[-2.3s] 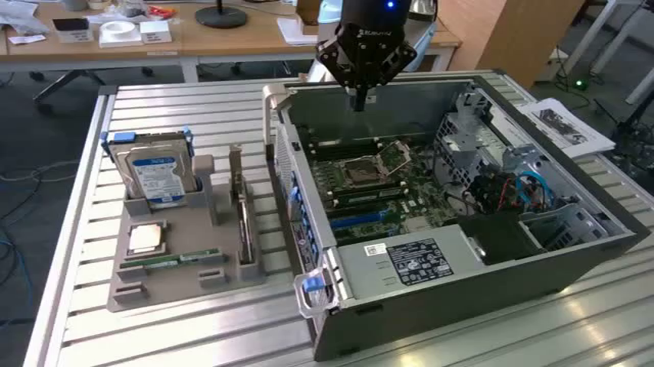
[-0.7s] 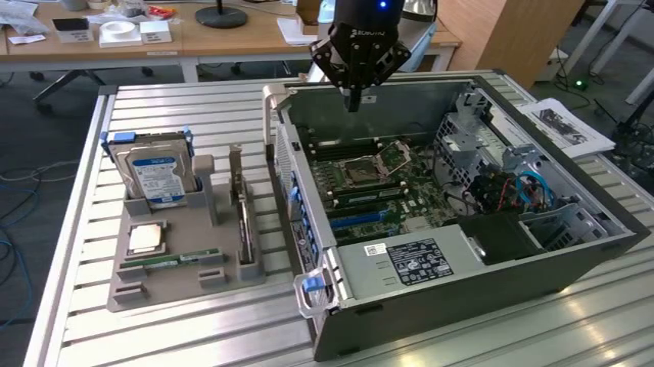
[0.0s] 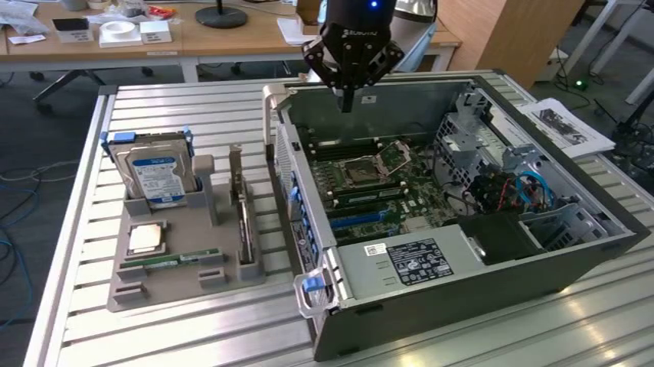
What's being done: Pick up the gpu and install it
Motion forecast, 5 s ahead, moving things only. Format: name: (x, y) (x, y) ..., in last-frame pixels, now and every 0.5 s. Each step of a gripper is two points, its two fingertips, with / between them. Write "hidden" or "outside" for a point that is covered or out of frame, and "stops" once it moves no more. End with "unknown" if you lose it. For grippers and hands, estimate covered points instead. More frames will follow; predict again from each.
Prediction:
gripper: (343, 109)/(343, 109) (339, 110)/(338, 110) (333, 110)/(332, 110) (325, 111)/(325, 111) (317, 111)/(317, 111) (310, 111)/(310, 111) (303, 112)/(302, 112) (296, 112)/(295, 112) (289, 112)/(289, 112) (283, 113)/(282, 113) (276, 113)/(276, 113)

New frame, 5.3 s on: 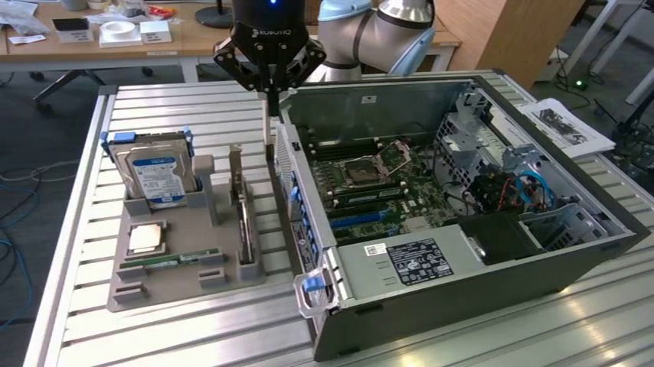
gripper: (272, 113)/(272, 113) (266, 114)/(265, 114) (259, 114)/(259, 114) (252, 115)/(252, 115) (246, 115)/(246, 115) (243, 115)/(243, 115) (239, 116)/(239, 116) (234, 116)/(234, 116) (230, 117)/(229, 117) stops

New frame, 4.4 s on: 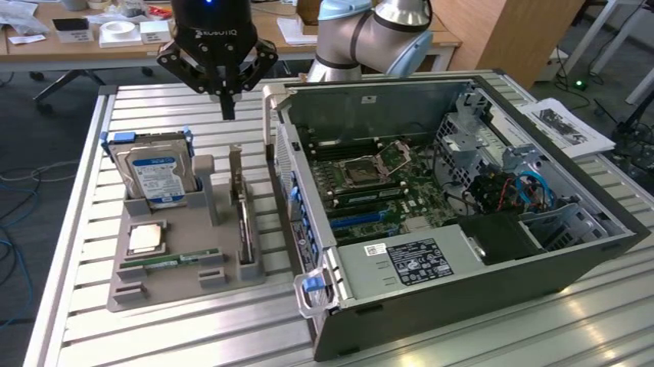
gripper: (229, 117)/(229, 117) (229, 117)/(228, 117) (229, 119)/(228, 119) (228, 120)/(228, 120) (227, 123)/(227, 123) (226, 125)/(226, 125) (225, 127)/(225, 127) (224, 130)/(224, 130) (224, 133)/(224, 133) stops

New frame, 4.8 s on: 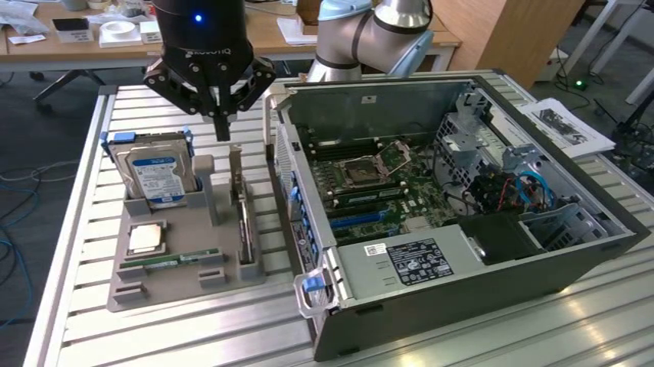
gripper: (224, 137)/(223, 137) (224, 138)/(223, 138) (224, 138)/(223, 138) (225, 138)/(222, 138) (234, 137)/(212, 138) (237, 136)/(209, 138) (237, 138)/(210, 140) (238, 144)/(211, 146) (238, 149)/(212, 151) (239, 154)/(213, 156) (239, 160)/(214, 162)

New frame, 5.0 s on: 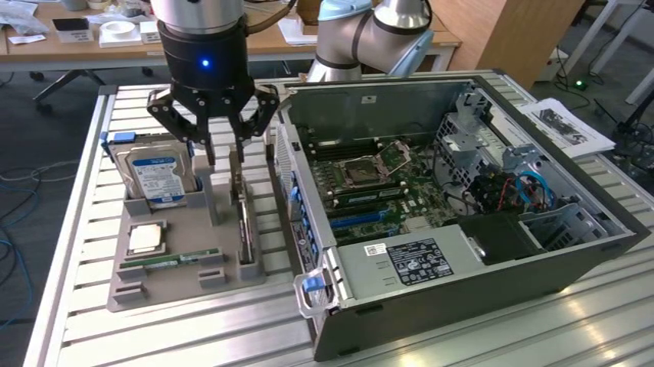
gripper: (239, 160)/(214, 162) (240, 163)/(214, 165) (240, 163)/(214, 165) (243, 162)/(211, 165) (243, 165)/(212, 168) (244, 169)/(213, 171) (244, 173)/(213, 176) (245, 178)/(214, 181) (245, 182)/(215, 185) (245, 186)/(216, 188) (246, 189)/(217, 192)

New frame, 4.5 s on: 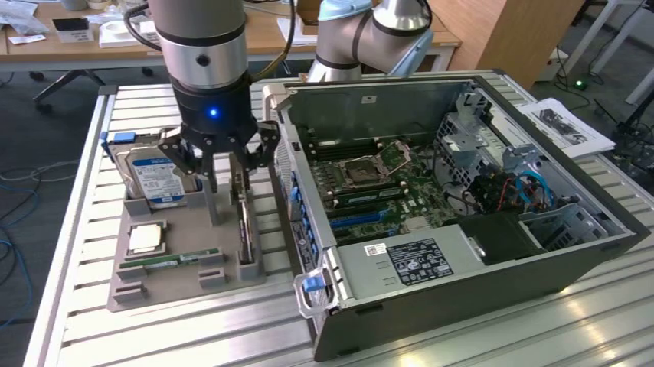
gripper: (245, 186)/(216, 188) (246, 189)/(217, 192) (246, 191)/(217, 194) (248, 191)/(219, 194) (251, 191)/(222, 194) (252, 193)/(223, 196) (252, 196)/(224, 199) (253, 200)/(224, 203) (253, 203)/(225, 206) stops

